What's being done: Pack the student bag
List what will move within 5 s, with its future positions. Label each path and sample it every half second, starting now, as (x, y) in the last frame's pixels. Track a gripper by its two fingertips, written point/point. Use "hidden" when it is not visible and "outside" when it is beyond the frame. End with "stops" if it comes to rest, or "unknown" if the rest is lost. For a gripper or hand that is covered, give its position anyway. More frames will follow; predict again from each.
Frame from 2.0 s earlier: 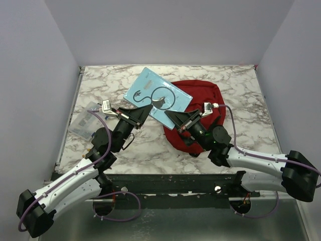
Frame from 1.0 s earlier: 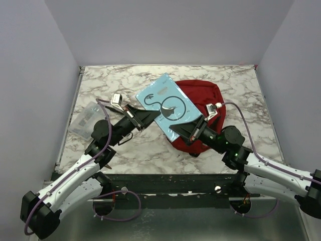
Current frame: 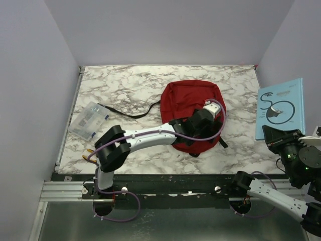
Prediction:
light blue book: (280, 109) (244, 123) (208, 135) (200, 134) (201, 125) (197, 122) (197, 120) (196, 113) (196, 115) hidden hidden
red backpack: (193, 116) (192, 117) (191, 118) (191, 123) (191, 123) (191, 123) (191, 122) (191, 118) stops
robot's left gripper: (201, 126)/(215, 134) (195, 122)/(195, 122) (197, 121)/(197, 121) (198, 124)/(198, 124) (198, 125)/(198, 125) (196, 125)/(196, 125) (196, 125)/(196, 125) (195, 122)/(195, 122) (195, 123)/(195, 123) (198, 126)/(198, 126) (195, 125)/(195, 125)
robot's right gripper: (266, 125)/(267, 126) (227, 138)/(228, 138) (202, 150)/(202, 150) (196, 144)/(196, 145) (191, 126)/(194, 130) (193, 128)/(198, 136) (192, 135)/(193, 135) (194, 122)/(195, 126) (197, 132)/(201, 136) (195, 128)/(195, 129) (198, 123)/(206, 128)

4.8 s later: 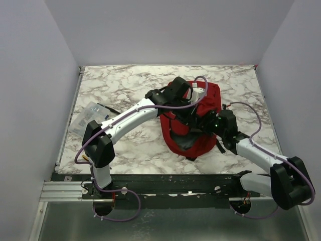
robot's left gripper: (196, 127)/(196, 127) (195, 127)/(195, 127) (195, 127)/(195, 127) (193, 130)/(199, 134) (195, 131)/(202, 137) stops
robot's right gripper: (193, 121)/(197, 125) (209, 124)/(216, 127) (210, 122)/(217, 125) (220, 124)/(221, 124) (222, 119)/(230, 123) (219, 110)/(223, 112) (220, 116)/(223, 117) (223, 117)/(226, 117) (225, 118)/(226, 118) (228, 119)/(228, 119) (227, 128)/(227, 128)

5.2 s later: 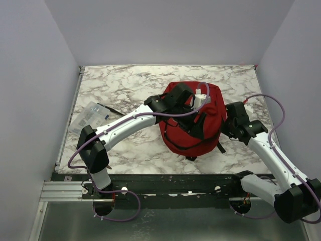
robot's left gripper: (197, 133)/(204, 138) (196, 133)/(203, 139) (195, 133)/(202, 138) (196, 132)/(203, 137) (196, 131)/(203, 137) (196, 131)/(203, 137) (196, 131)/(203, 137) (196, 131)/(203, 137) (195, 130)/(202, 136) (186, 140)/(194, 146) (193, 147)/(201, 151)
robot's right gripper: (223, 130)/(223, 130) (205, 150)/(205, 150) (222, 132)/(223, 133) (222, 132)/(228, 136) (219, 134)/(222, 138) (220, 138)/(220, 140) (220, 139)/(220, 139) (219, 143)/(219, 143) (205, 149)/(205, 149) (206, 141)/(210, 143) (208, 139)/(212, 142)

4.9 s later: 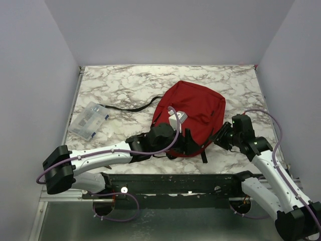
red backpack: (189, 119) (189, 119) (189, 119) (189, 119) (189, 119) (189, 119) (191, 119) (192, 120) (195, 122) (198, 121) (198, 121)
robot's left gripper: (192, 144)/(200, 147) (191, 149)/(203, 154) (192, 151)/(202, 155) (198, 148)/(204, 150) (199, 149)/(199, 149) (200, 153)/(200, 153) (178, 150)/(178, 150) (200, 159)/(200, 159) (208, 162)/(208, 162) (173, 143)/(173, 143) (175, 145)/(175, 145)
robot's right gripper: (210, 138)/(214, 142) (203, 140)/(206, 143) (203, 139)/(203, 139) (204, 139)/(204, 139) (203, 137)/(206, 140) (205, 140)/(205, 140) (213, 138)/(213, 138) (209, 140)/(214, 145) (209, 150)/(211, 152) (219, 141)/(219, 141) (223, 134)/(228, 139)

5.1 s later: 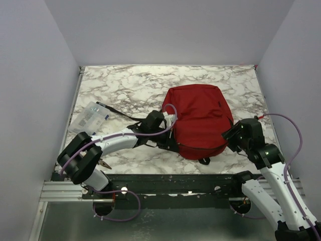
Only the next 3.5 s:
robot's left gripper: (179, 151)/(179, 151) (187, 156)/(187, 156) (187, 156)/(187, 156) (187, 156)/(187, 156) (174, 146)/(174, 146) (168, 137)/(175, 138) (117, 111)/(131, 126) (77, 119)/(93, 132)
robot's right gripper: (223, 134)/(229, 140) (210, 147)/(217, 154) (211, 149)/(218, 159) (214, 150)/(216, 153) (221, 145)/(221, 145) (226, 130)/(232, 138) (262, 106)/(279, 113) (279, 102)/(299, 109)

